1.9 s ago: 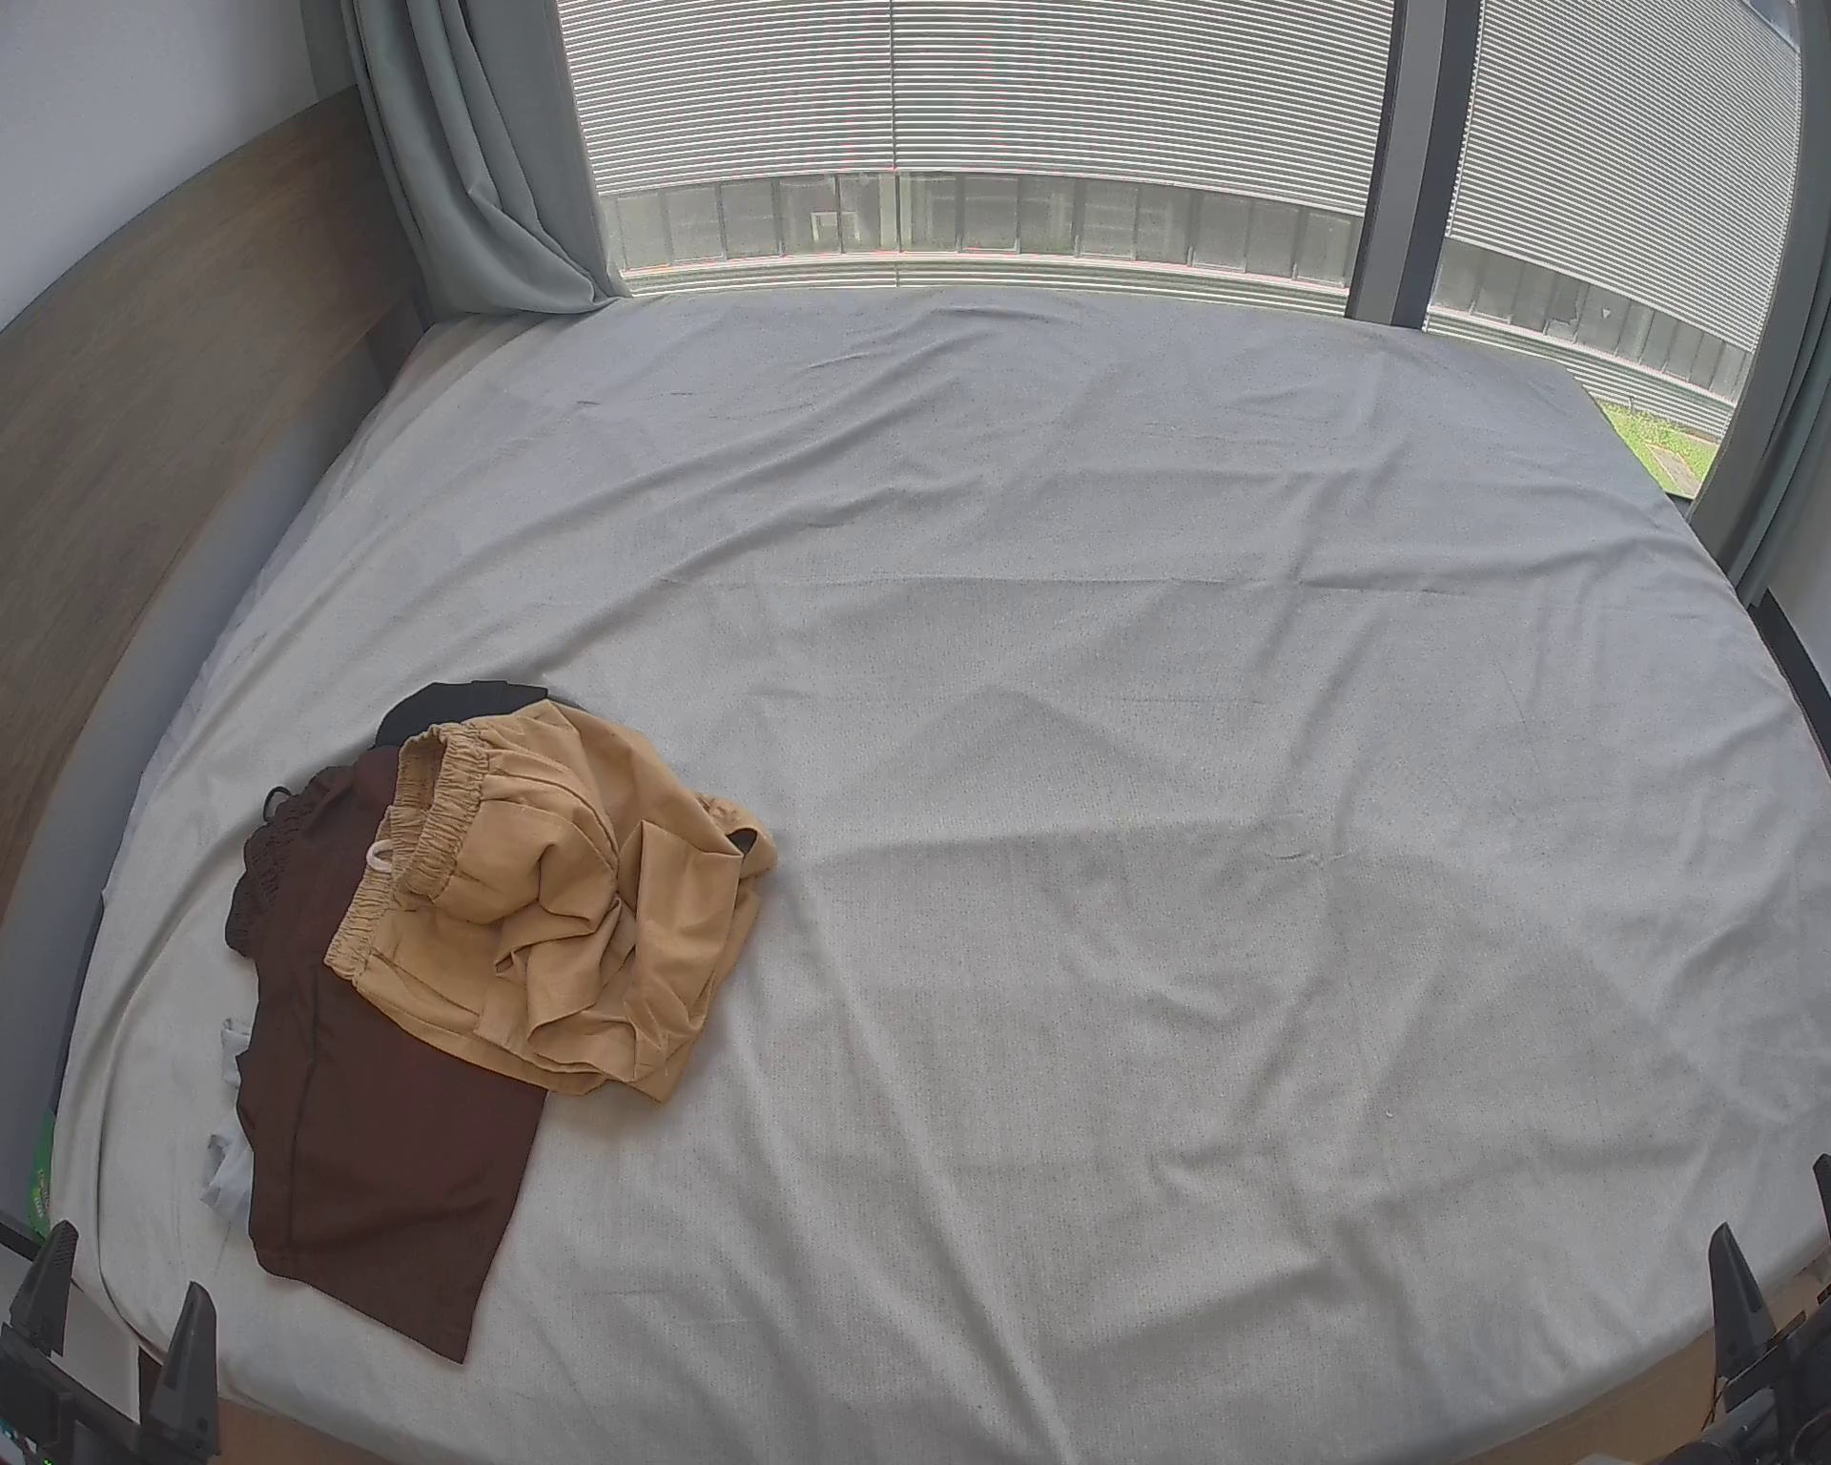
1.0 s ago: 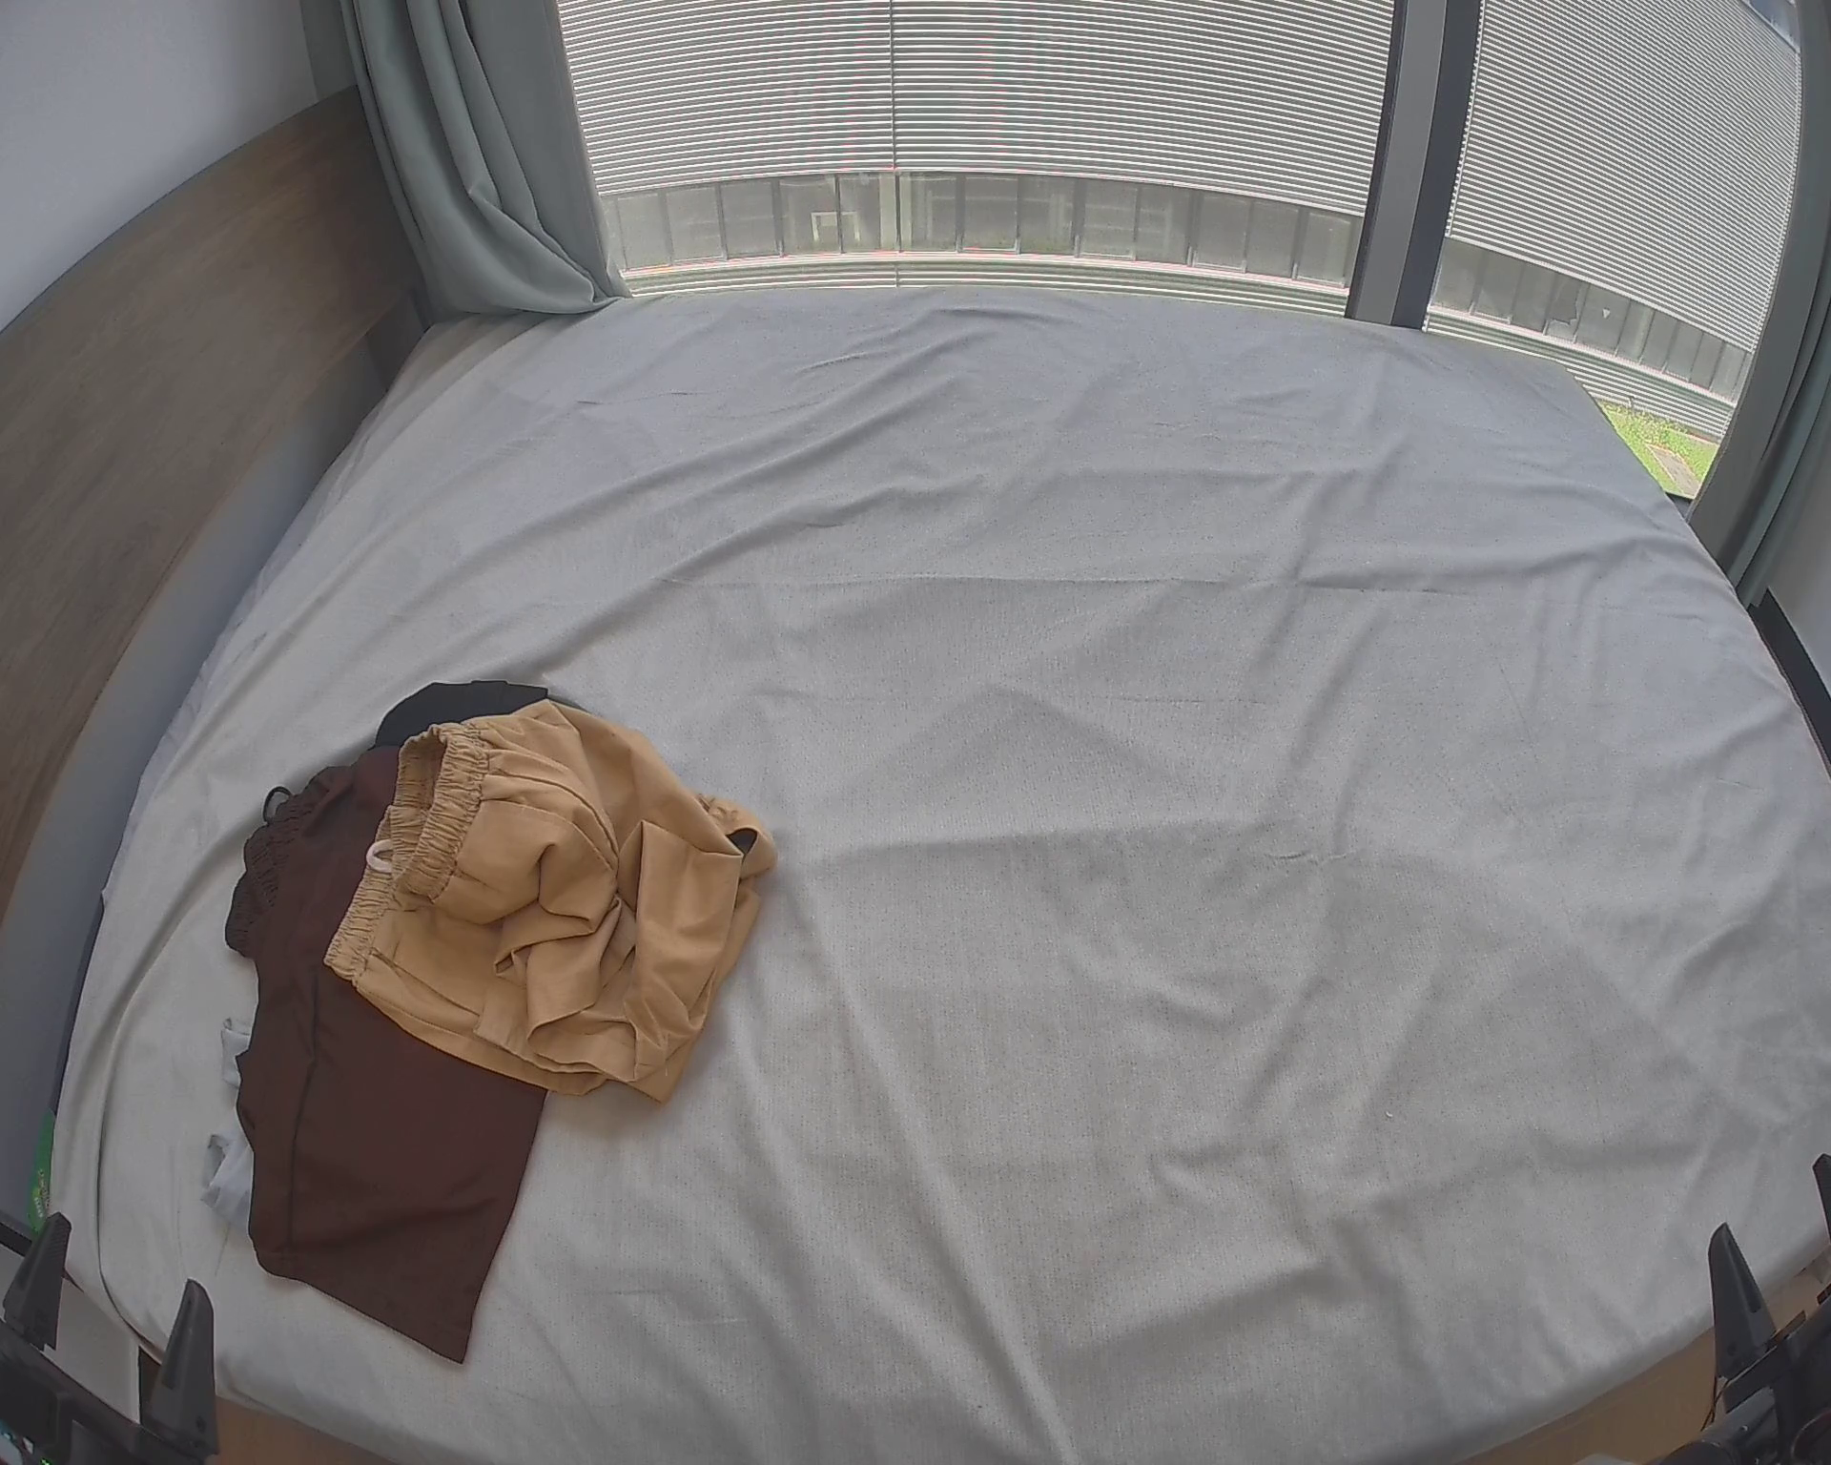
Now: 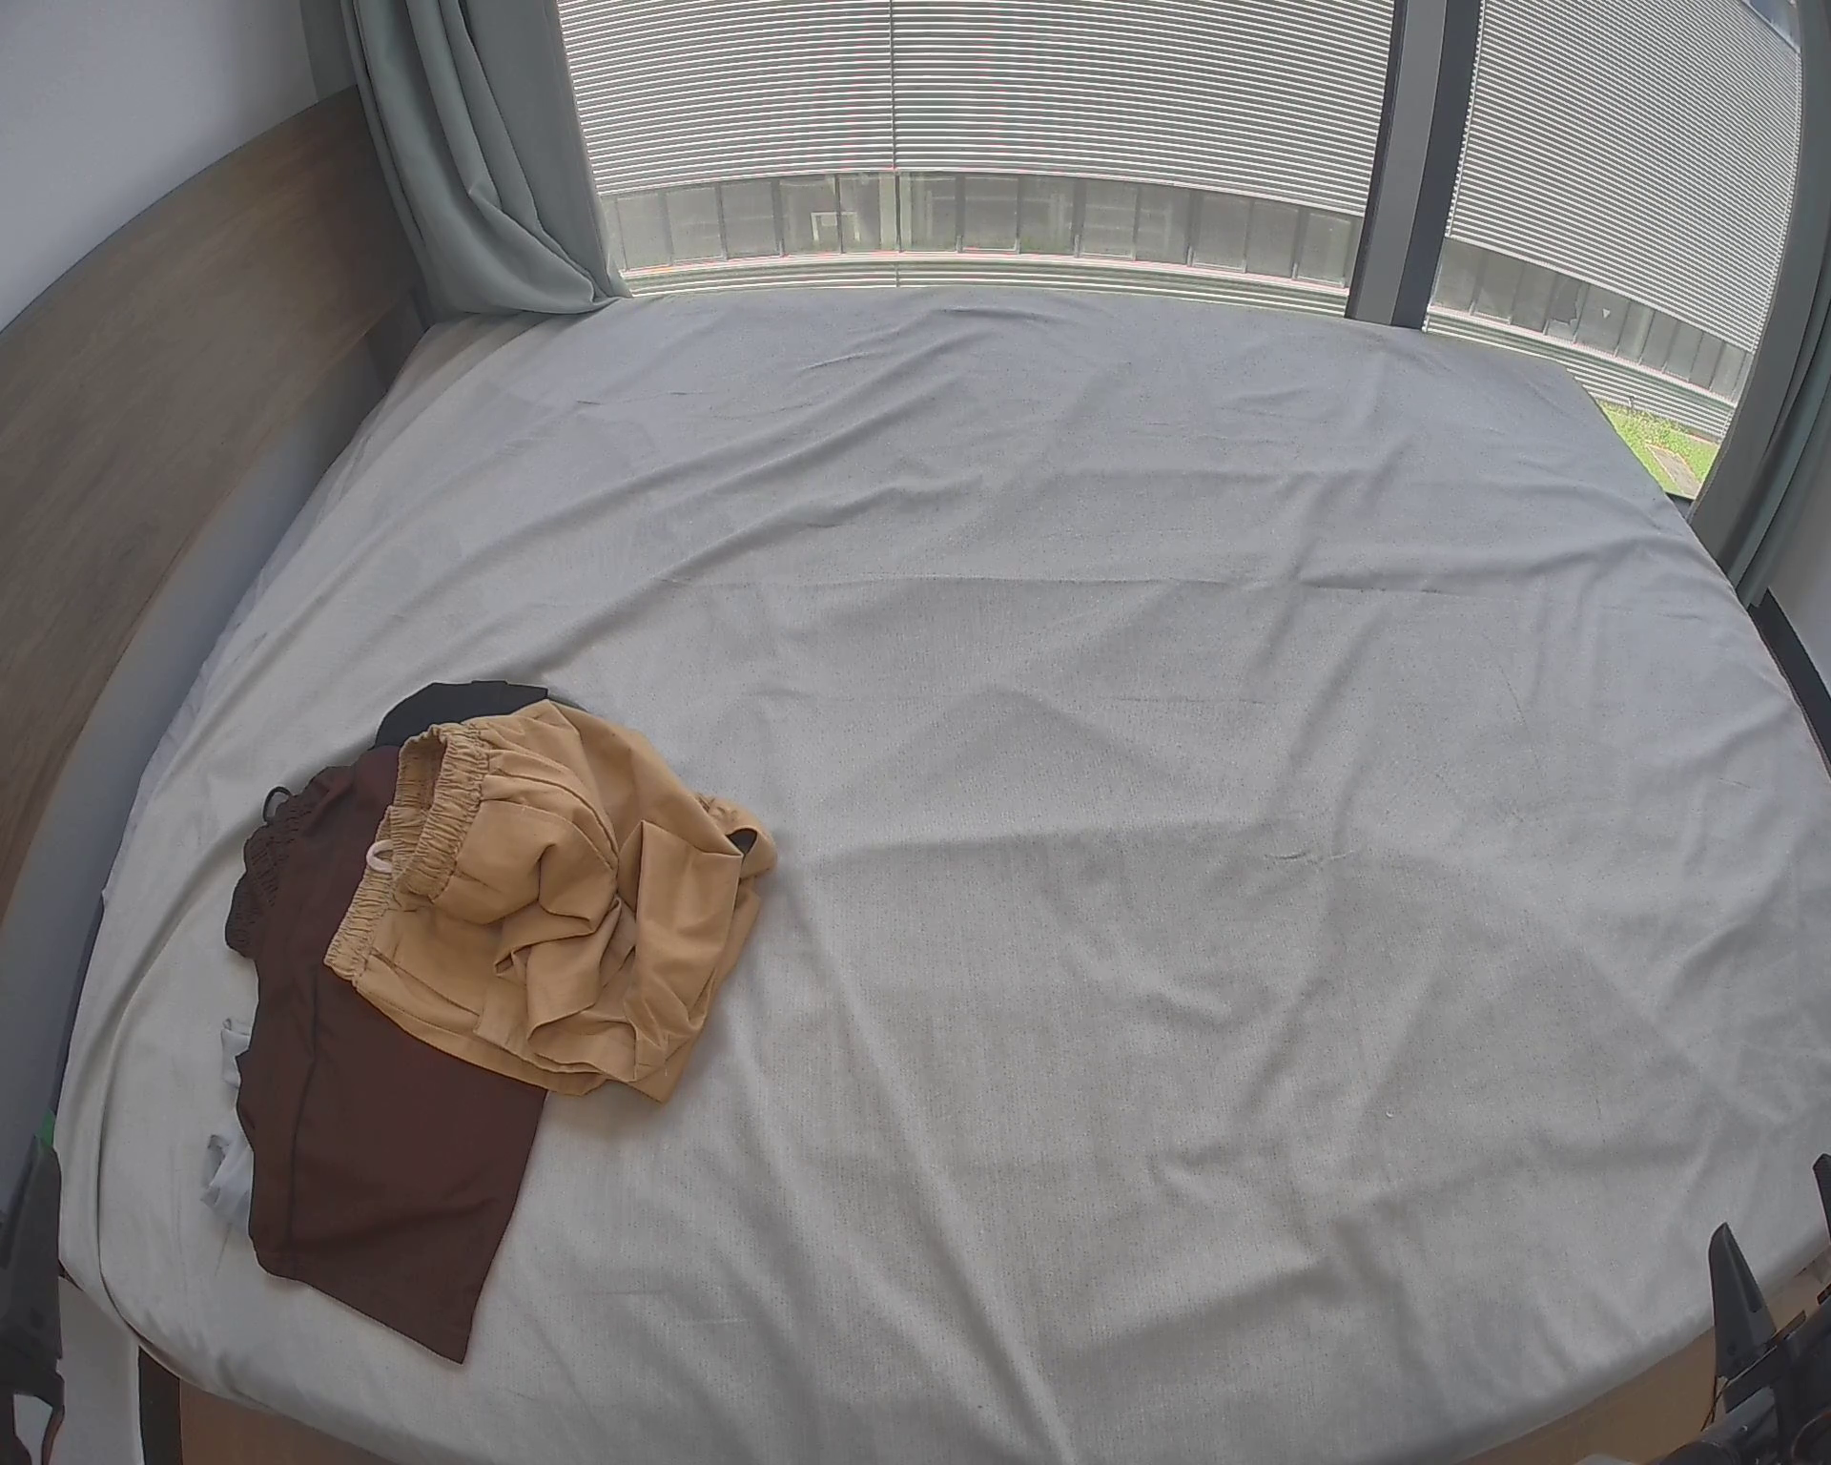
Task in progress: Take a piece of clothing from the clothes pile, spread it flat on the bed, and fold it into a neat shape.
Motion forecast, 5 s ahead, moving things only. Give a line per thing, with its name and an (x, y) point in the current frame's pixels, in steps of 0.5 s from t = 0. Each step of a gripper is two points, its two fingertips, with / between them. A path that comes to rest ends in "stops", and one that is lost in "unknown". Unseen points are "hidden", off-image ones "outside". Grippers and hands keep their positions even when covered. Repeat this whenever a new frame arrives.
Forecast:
robot's left gripper: outside/(47, 1146) (5, 967)/(83, 999) (144, 914)/(220, 965) (208, 832)/(279, 853) (256, 812)/(328, 811) (308, 774)/(384, 757) (357, 740)/(435, 715) (398, 752)/(479, 731) (450, 780)/(532, 763) (482, 799)/(566, 786) (520, 798)/(525, 797)

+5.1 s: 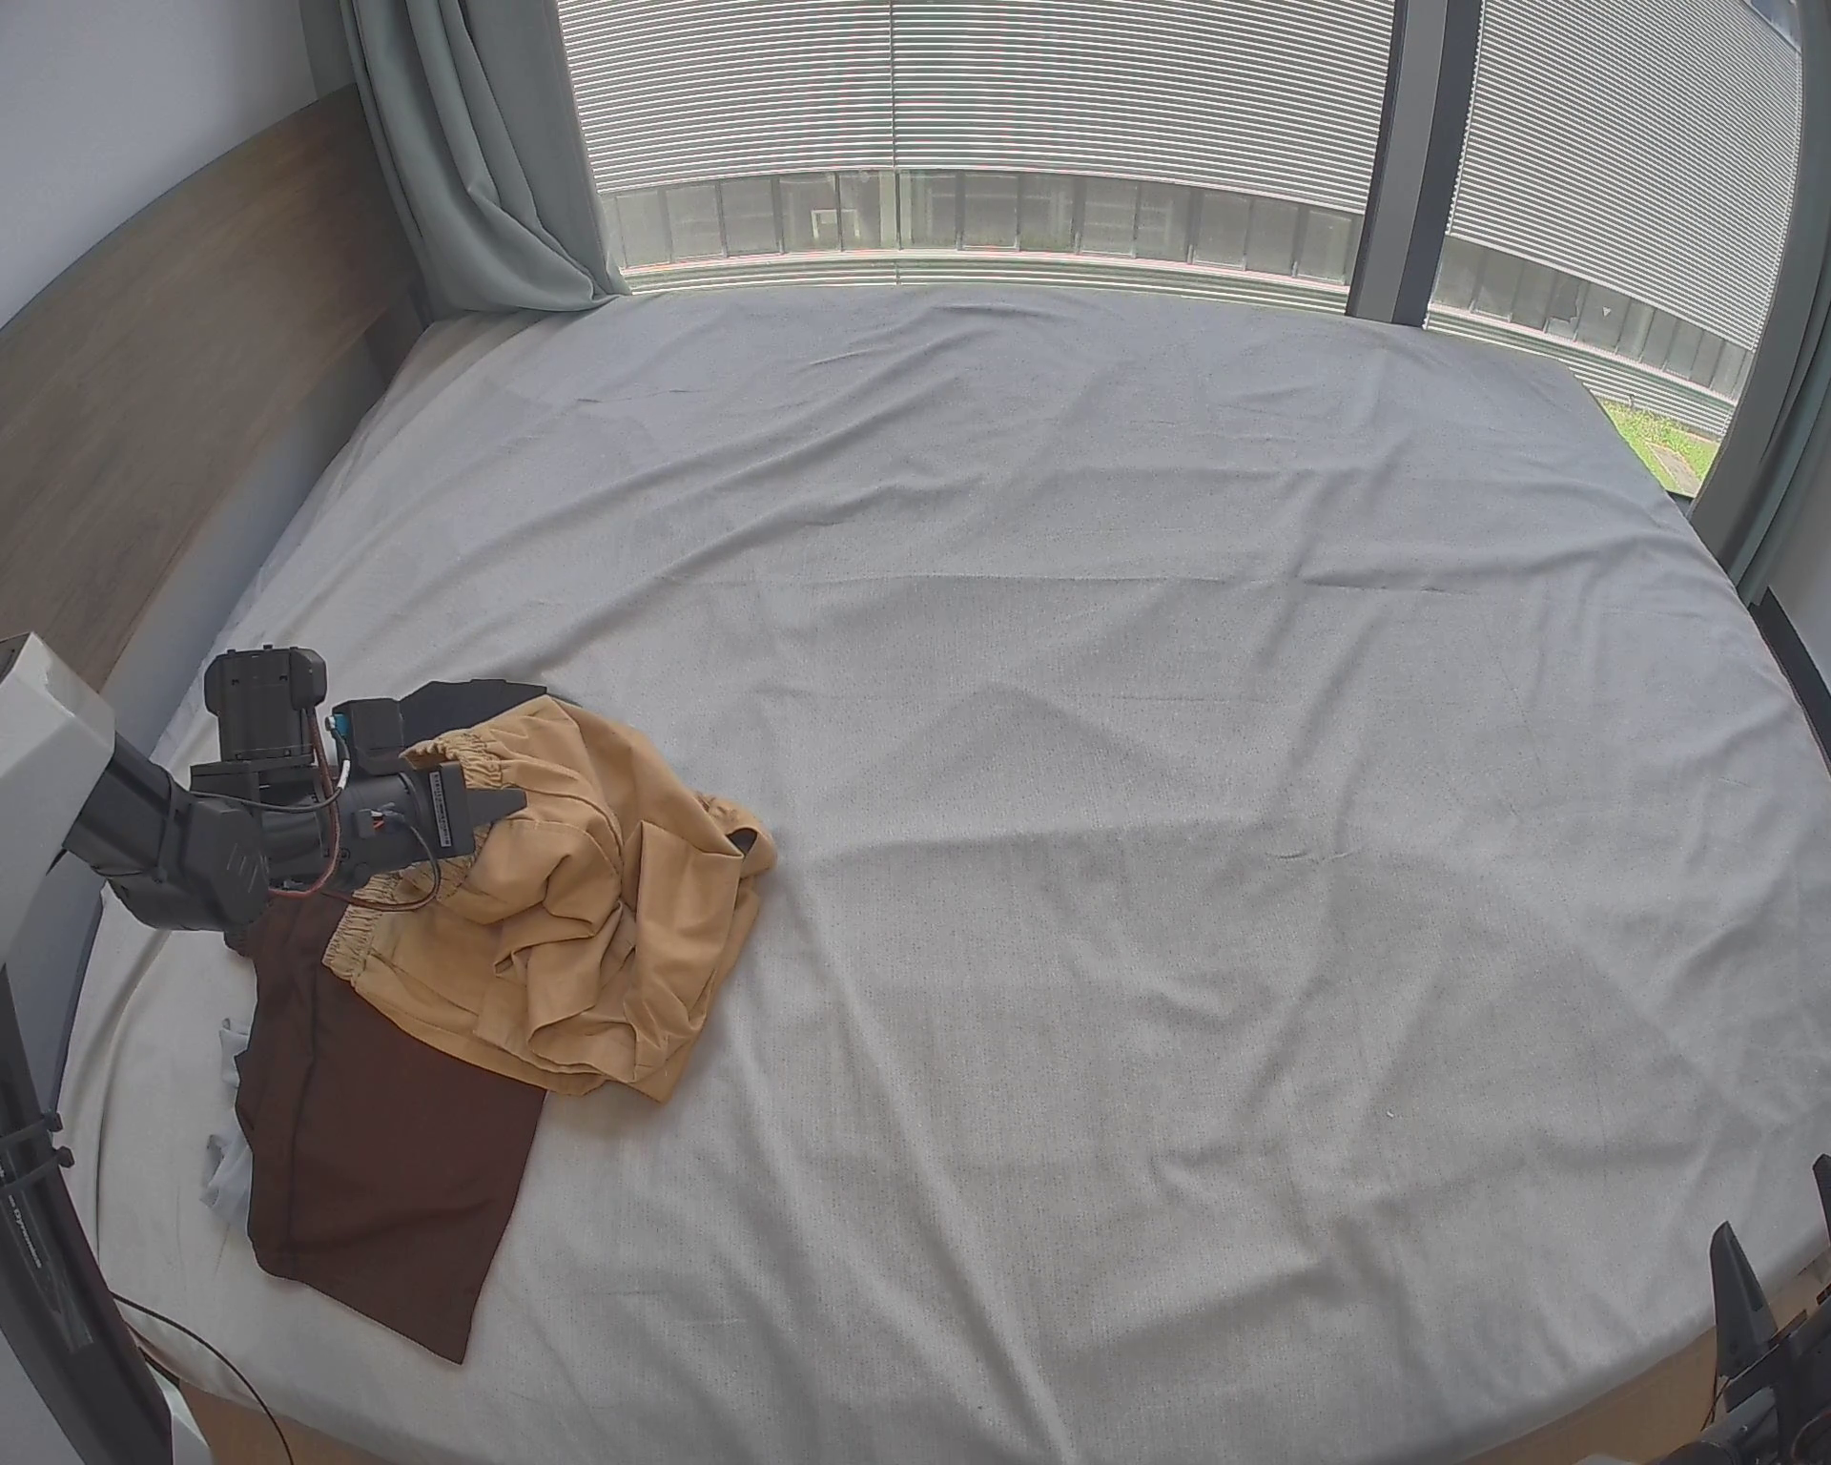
tan drawstring shorts: (555, 896) (555, 893) (556, 889) (557, 886) (572, 885) (609, 887) (645, 889) (703, 883) (777, 874) (905, 878) (1052, 888)
robot's left gripper: (519, 803)/(525, 802) (501, 784)/(505, 782) (476, 783)/(480, 781) (477, 787)/(482, 785) (468, 717)/(472, 713) (488, 662)/(491, 655) (528, 598)/(531, 589) (602, 523)/(605, 513) (760, 497)/(765, 486) (986, 470)/(993, 458) (1216, 512)/(1224, 501)

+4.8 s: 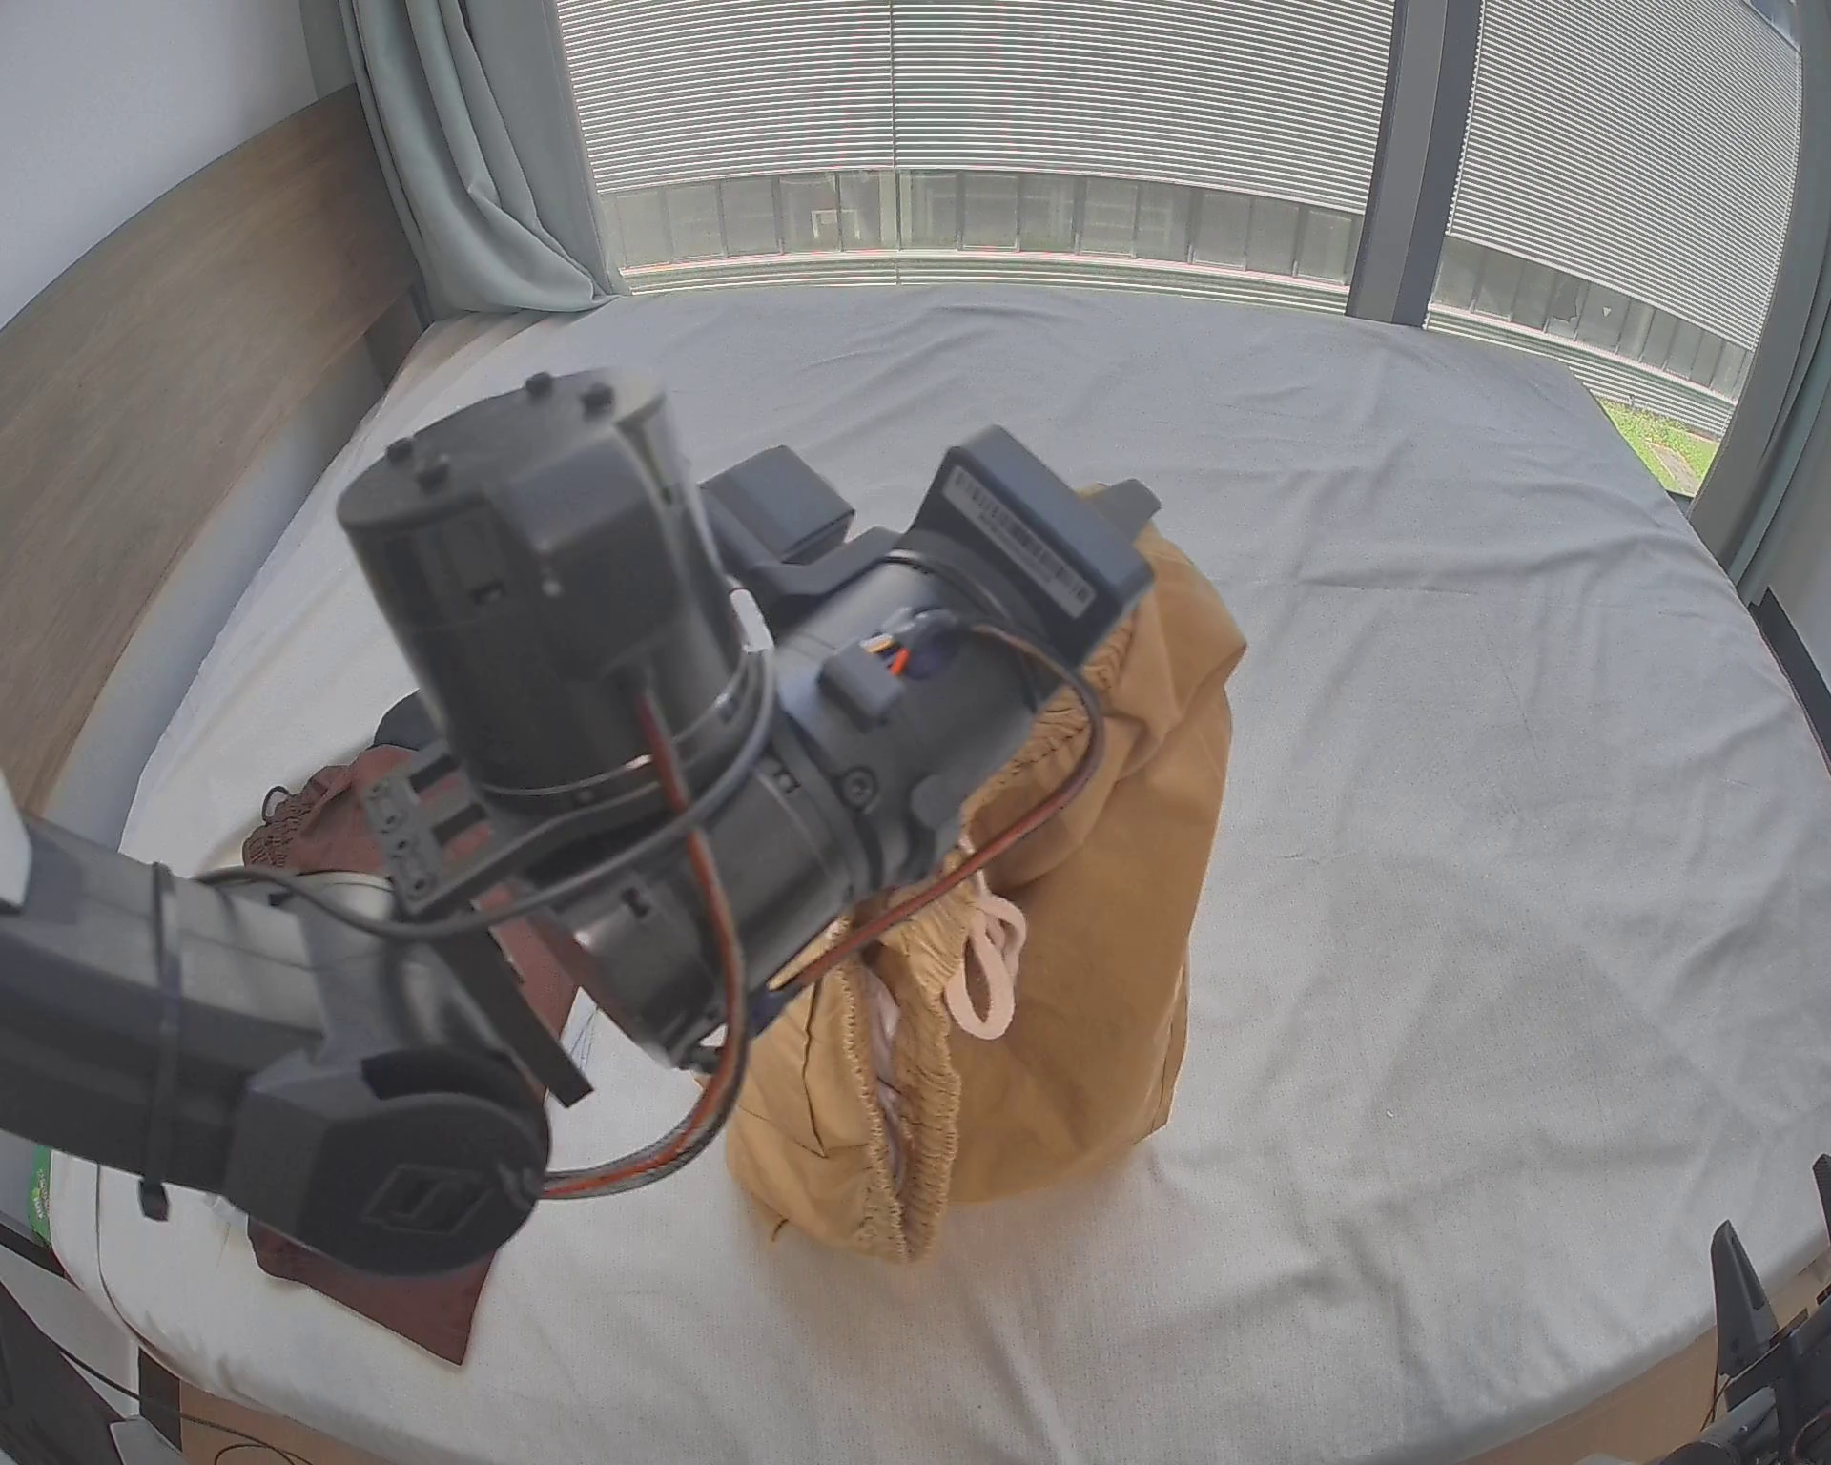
tan drawstring shorts: (990, 881) (1145, 898) (1239, 892) (1227, 892) (1077, 972) (1031, 1013) (999, 1021) stops
robot's left gripper: (1136, 513)/(1144, 502) (1332, 531)/(1339, 521) (1521, 309)/(1525, 294) (1249, 542)/(1255, 530) (909, 732)/(913, 726) (766, 816)/(771, 811) (653, 834)/(657, 830) (642, 863)/(646, 859) (644, 871)/(648, 867) stops
robot's right gripper: (1725, 1224)/(1820, 1160) (1725, 1224)/(1820, 1160) (1725, 1224)/(1820, 1160) (1725, 1224)/(1820, 1160) (1725, 1224)/(1820, 1160) (1725, 1224)/(1820, 1160) (1725, 1224)/(1820, 1160) (1722, 1228)/(1820, 1158) (1722, 1228)/(1820, 1158) (1760, 1193)/outside (1810, 1111)/outside

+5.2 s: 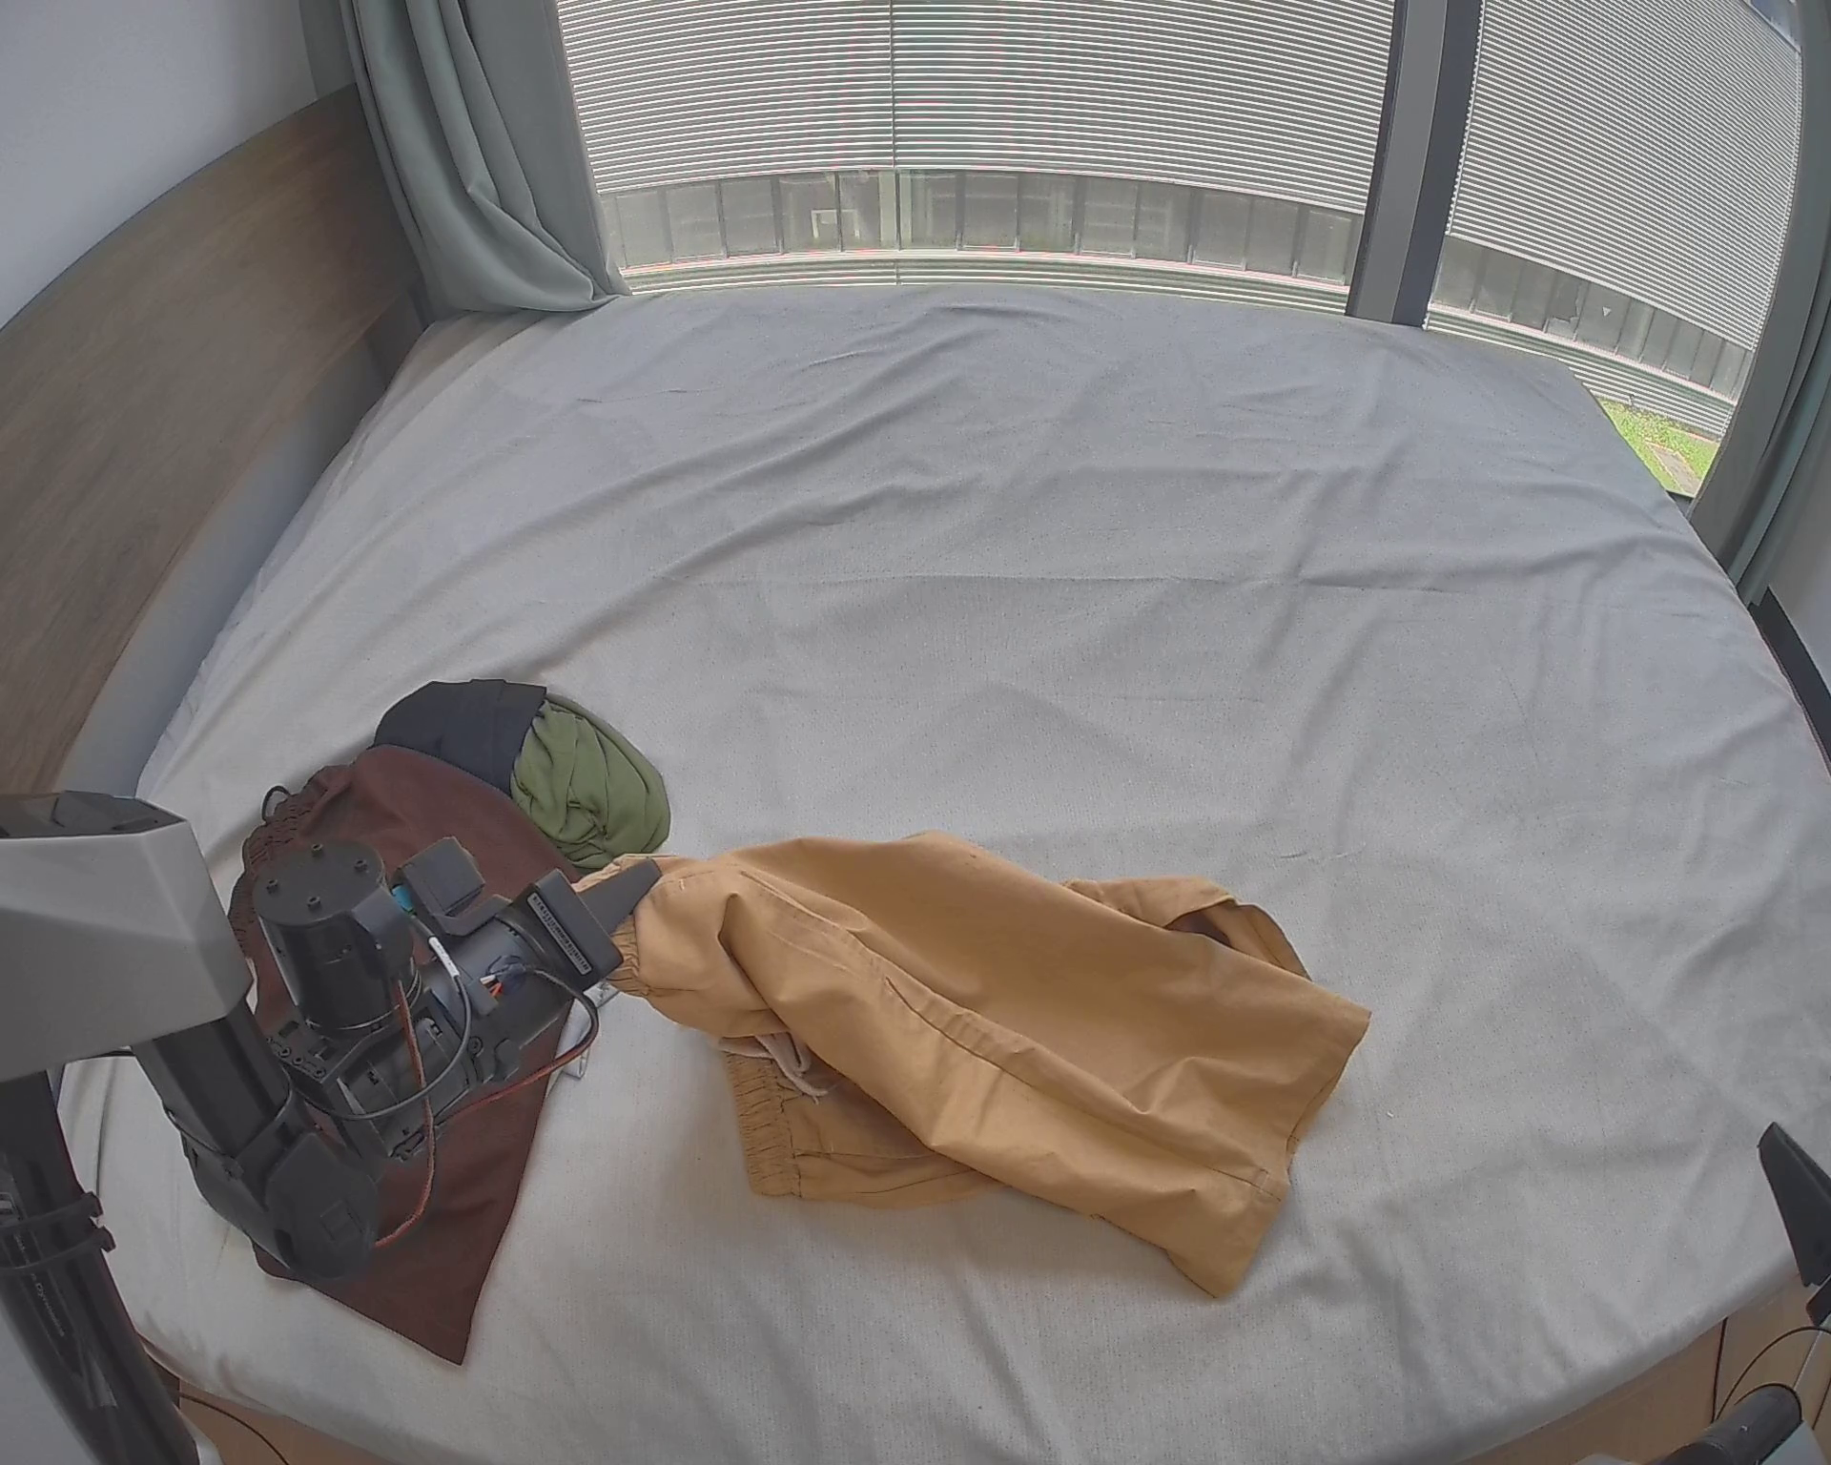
robot's right gripper: (1772, 1126)/outside (1663, 1156)/(1728, 1091) (1583, 1183)/(1629, 1115) (1504, 1101)/(1548, 1037) (1379, 1037)/(1433, 1009) (1313, 1096)/(1378, 1078) (1284, 1157)/(1354, 1144) (1254, 1186)/(1326, 1174) (1217, 1209)/(1289, 1207) (1182, 1171)/(1250, 1173) (1193, 1155)/(1256, 1147)

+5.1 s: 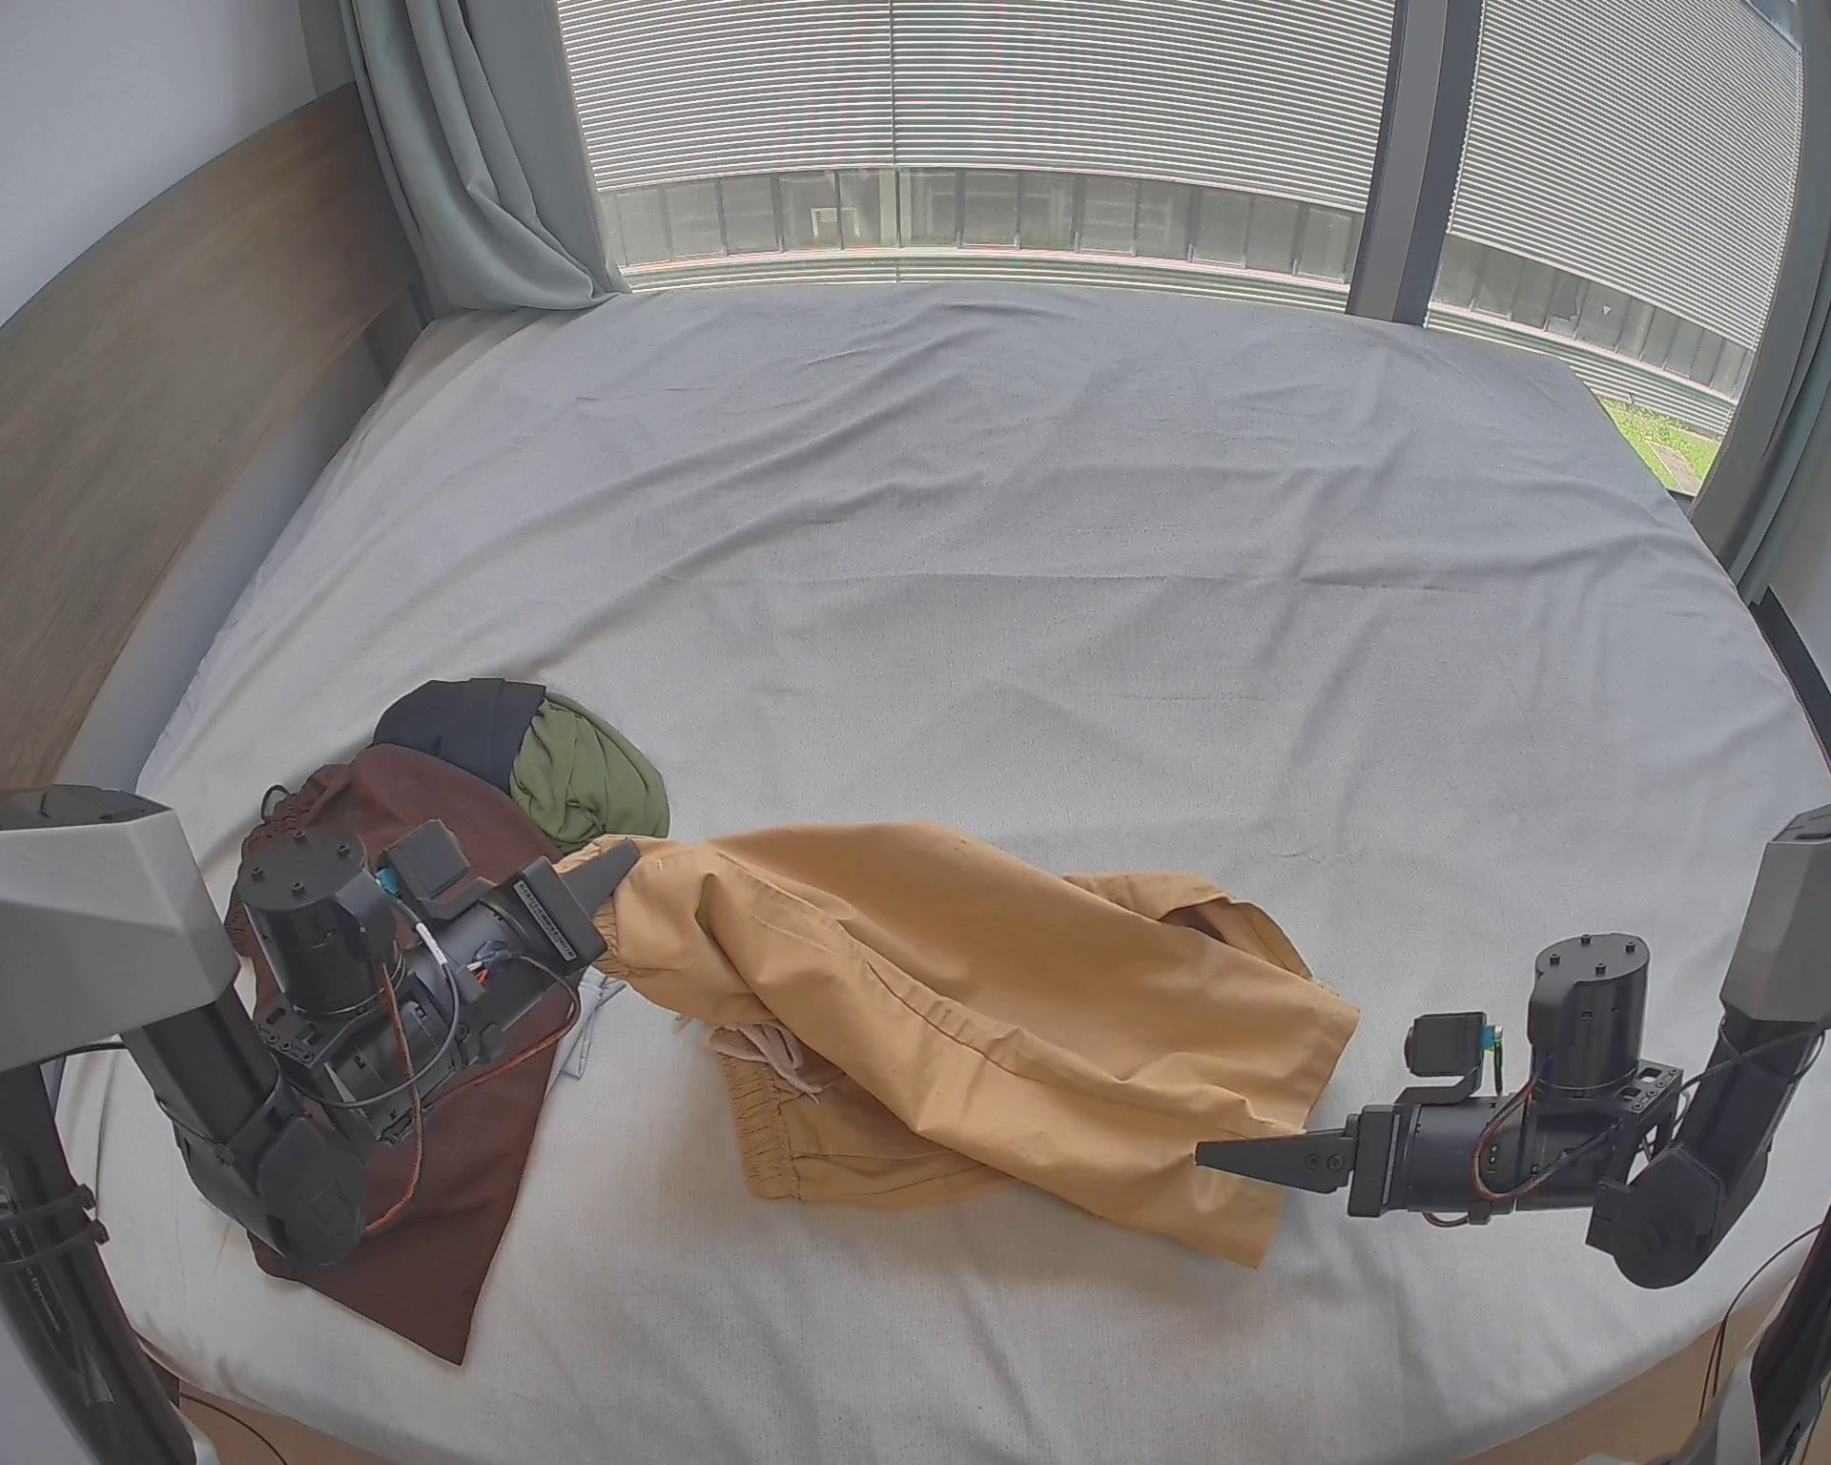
tan drawstring shorts: (987, 1022) (987, 1022) (987, 1022) (984, 1023) (983, 1022) (975, 1014) (946, 995) (932, 988) (926, 975) (921, 956) (916, 932)
robot's left gripper: (628, 858)/(633, 855) (631, 863)/(636, 860) (631, 862)/(636, 859) (629, 858)/(634, 856) (629, 858)/(634, 855) (628, 848)/(633, 845) (606, 808)/(610, 805) (595, 808)/(599, 808) (575, 791)/(579, 792) (527, 759)/(531, 759) (510, 727)/(514, 728)
robot's right gripper: (1200, 1147)/(1261, 1138) (1221, 1119)/(1279, 1107) (1195, 1116)/(1255, 1100) (1144, 1165)/(1213, 1149) (1163, 1148)/(1187, 1143) (1183, 1112)/(1186, 1111) (1203, 993)/(1206, 993) (1227, 914)/(1229, 914) (1247, 865)/(1250, 865) (1280, 791)/(1282, 791) (1314, 745)/(1315, 746)

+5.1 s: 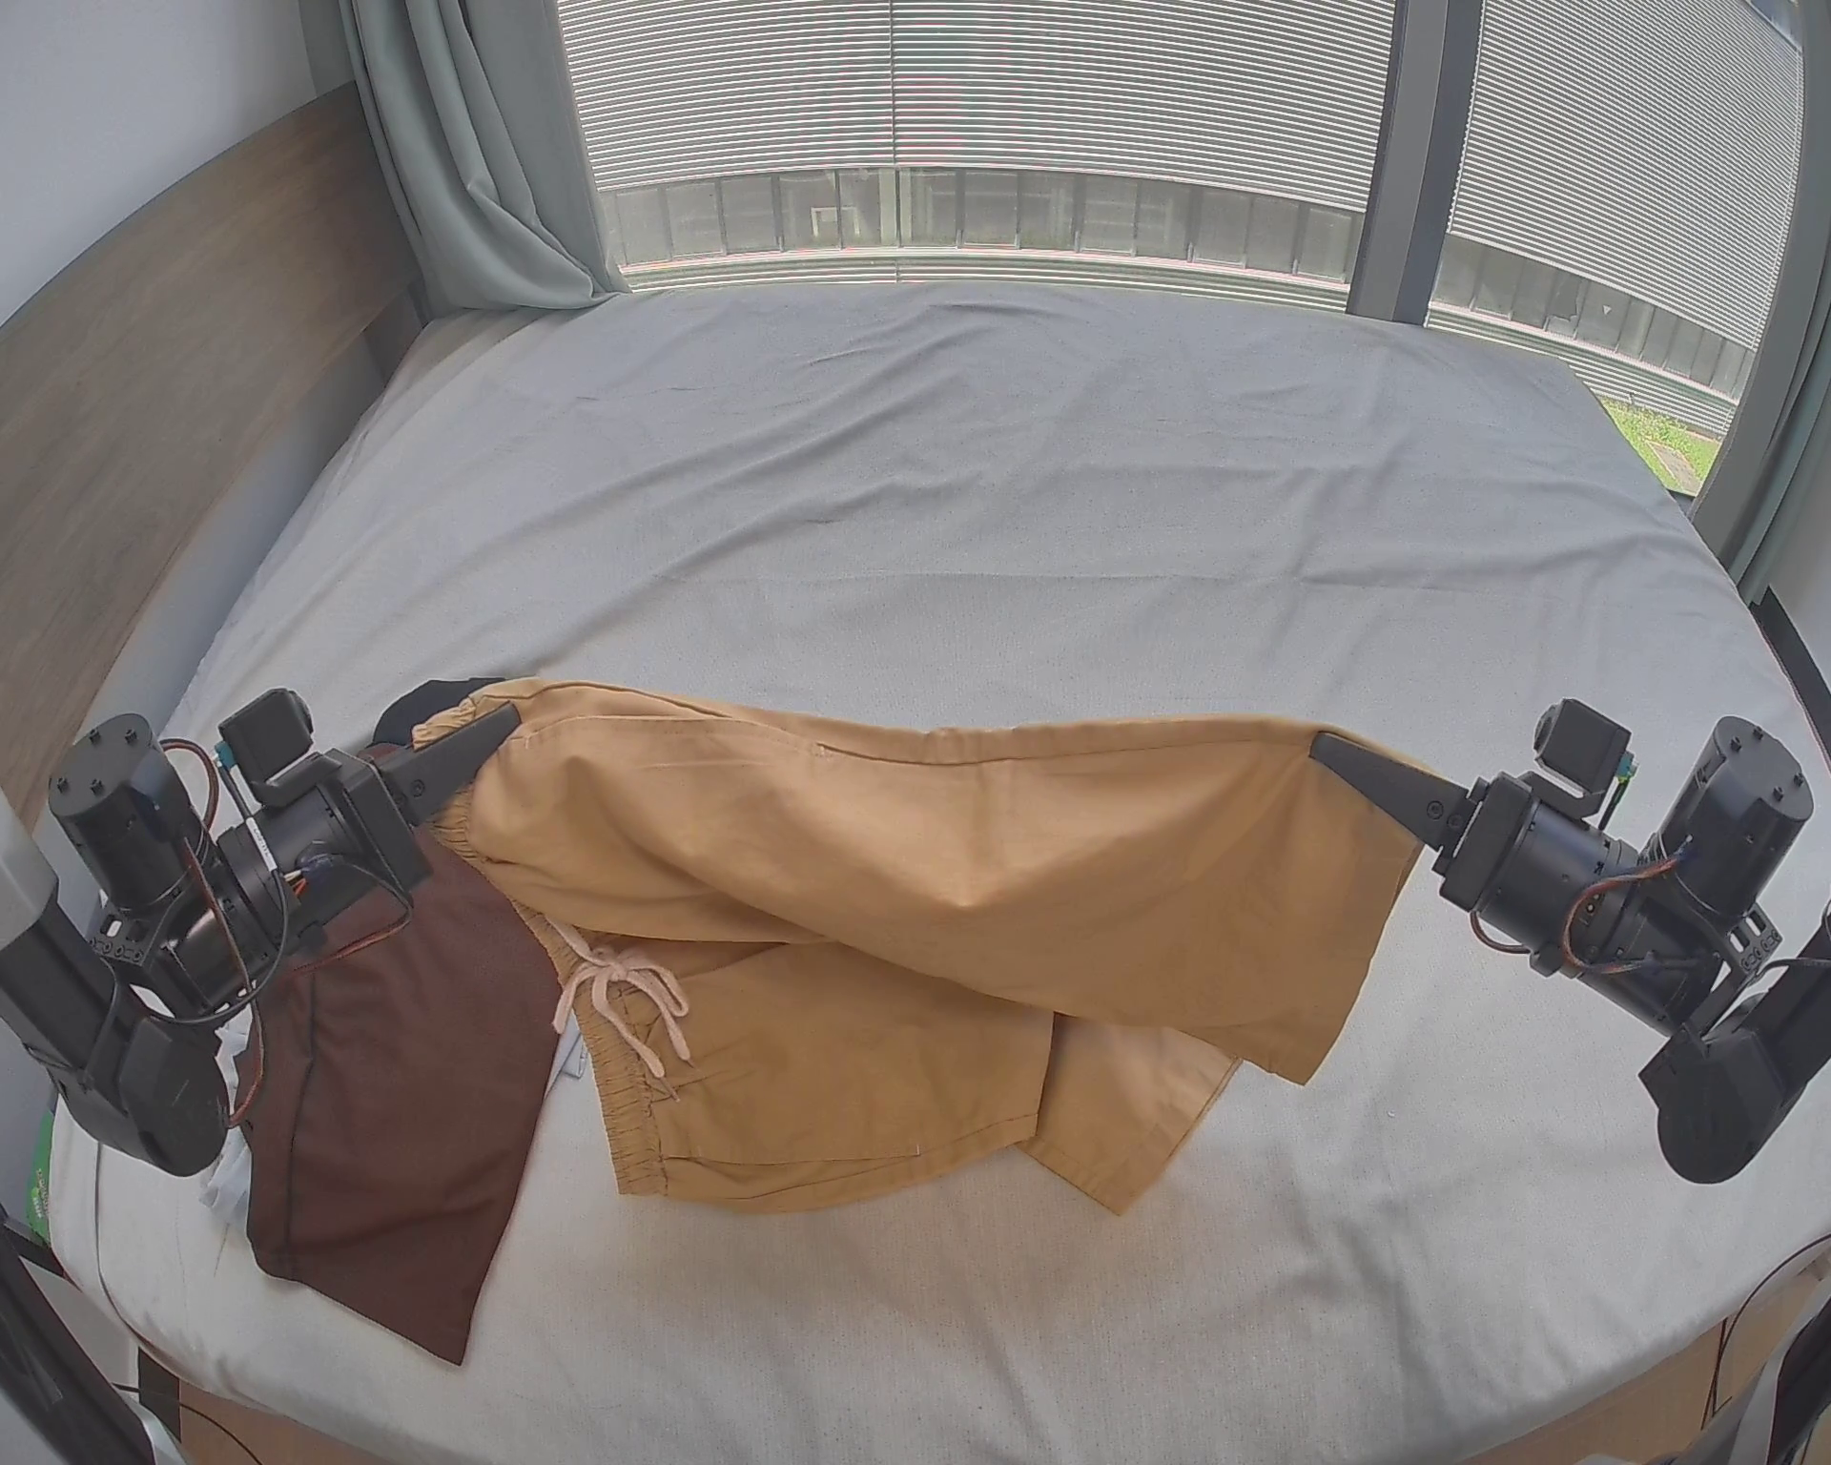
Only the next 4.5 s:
tan drawstring shorts: (915, 927) (913, 904) (913, 901) (913, 903) (913, 901) (911, 890) (911, 879) stops
robot's left gripper: (506, 719)/(510, 719) (497, 706)/(500, 706) (493, 708)/(497, 708) (488, 709)/(491, 709) (493, 723)/(497, 723) (492, 703)/(496, 703) (519, 693)/(524, 692) (538, 655)/(542, 654) (562, 656)/(566, 654) (562, 651)/(566, 649)
robot's right gripper: (1319, 740)/(1321, 740) (1349, 721)/(1350, 722) (1361, 714)/(1363, 716) (1368, 711)/(1369, 712) (1355, 715)/(1356, 716) (1339, 665)/(1341, 667) (1316, 638)/(1318, 639) (1291, 613)/(1293, 614) (1275, 588)/(1277, 589) (1239, 568)/(1241, 569)

